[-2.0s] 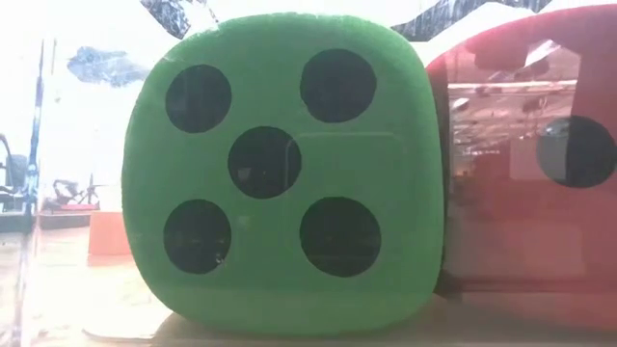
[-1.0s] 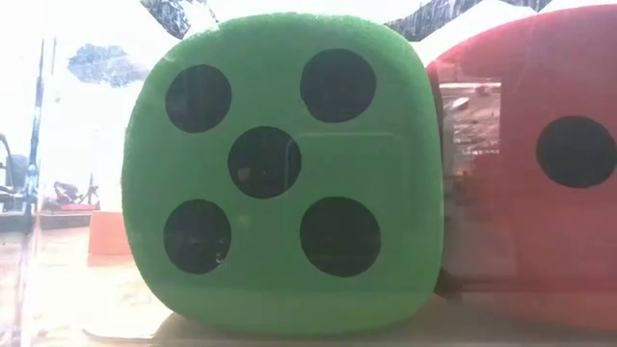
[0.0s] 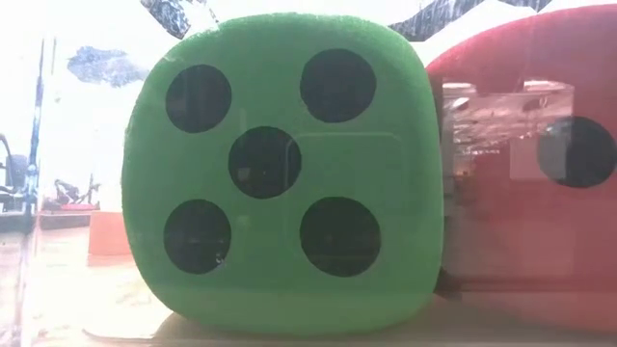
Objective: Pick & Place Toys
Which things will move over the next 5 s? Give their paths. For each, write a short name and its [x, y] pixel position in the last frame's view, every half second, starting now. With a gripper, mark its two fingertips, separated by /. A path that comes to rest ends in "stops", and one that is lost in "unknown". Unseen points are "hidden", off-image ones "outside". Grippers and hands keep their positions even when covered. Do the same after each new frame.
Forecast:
robot gripper: [183, 125]/[337, 125] [187, 129]/[337, 129] [191, 133]/[337, 133] [193, 143]/[333, 143] [191, 162]/[324, 162] [183, 202]/[305, 202] [189, 230]/[293, 230] [199, 236]/[278, 236] [209, 214]/[276, 214] [219, 178]/[286, 178] [229, 142]/[297, 142]

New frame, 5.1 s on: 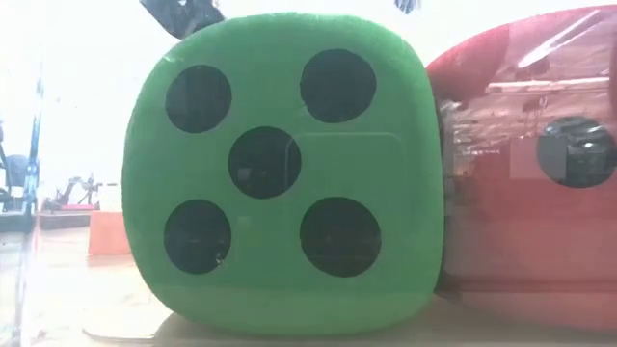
robot gripper: [231, 135]/[299, 135] [260, 77]/[318, 77] [280, 58]/[337, 58] [280, 58]/[337, 58] [280, 58]/[337, 58] [280, 58]/[337, 58] [221, 82]/[318, 82] [163, 105]/[299, 106] [104, 129]/[280, 130] [107, 150]/[274, 149] [110, 166]/[270, 164]

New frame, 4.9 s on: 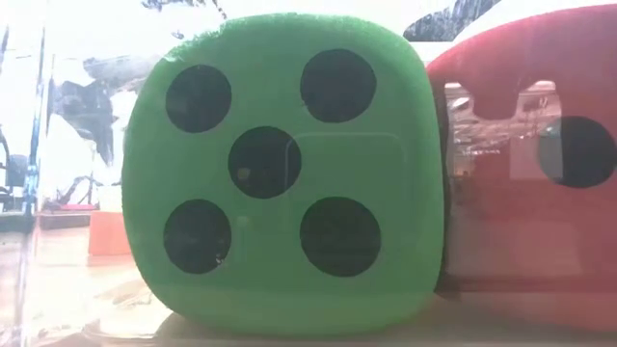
robot gripper: [110, 166]/[270, 164] [110, 168]/[270, 167] [109, 170]/[270, 169] [108, 170]/[270, 169] [109, 170]/[270, 169] [110, 170]/[270, 169] [110, 172]/[266, 173] [105, 182]/[257, 184] [80, 220]/[236, 220] [67, 245]/[222, 241] [79, 243]/[199, 241]

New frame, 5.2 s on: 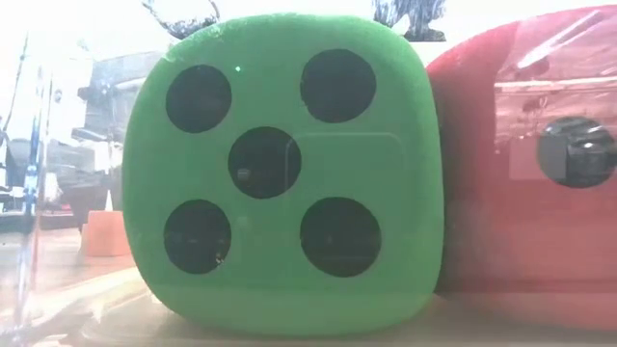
robot gripper: [87, 241]/[183, 241] [89, 217]/[178, 217] [160, 142]/[242, 142] [216, 81]/[289, 81] [236, 58]/[304, 58] outside outside outside outside [231, 63]/[347, 63] [208, 82]/[339, 82]

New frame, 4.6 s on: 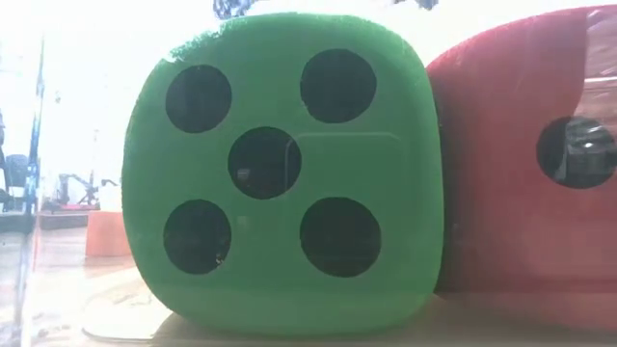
green foam die: [282, 173] [282, 173] [282, 173] [282, 173] [282, 173] [282, 173] [282, 173] [287, 173] [372, 171] stops
red foam die: [545, 166] [545, 166] [545, 166] [545, 166] [545, 166] [545, 166] [545, 166] [550, 166] [598, 162] stops
robot gripper: [231, 63]/[347, 63] [202, 87]/[337, 87] [196, 93]/[337, 93] [193, 96]/[337, 96] [193, 96]/[337, 96] [169, 96]/[322, 96] [73, 123]/[260, 125] [34, 169]/[231, 173] [40, 188]/[212, 193] [63, 217]/[149, 237] [77, 217]/[139, 241]

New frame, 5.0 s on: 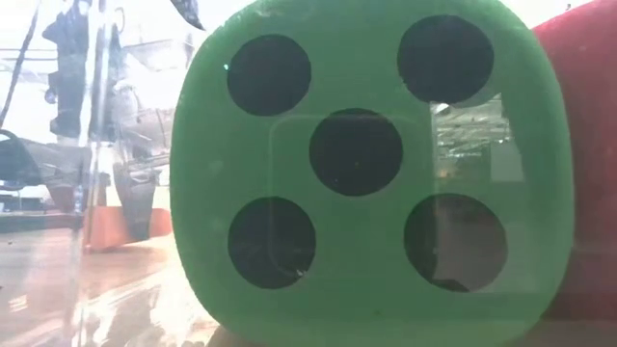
orange block: [129, 227] [143, 145] hidden hidden hidden hidden hidden hidden hidden hidden hidden
robot gripper: [77, 217]/[139, 241] [101, 140]/[174, 149] outside outside outside outside outside outside outside outside outside

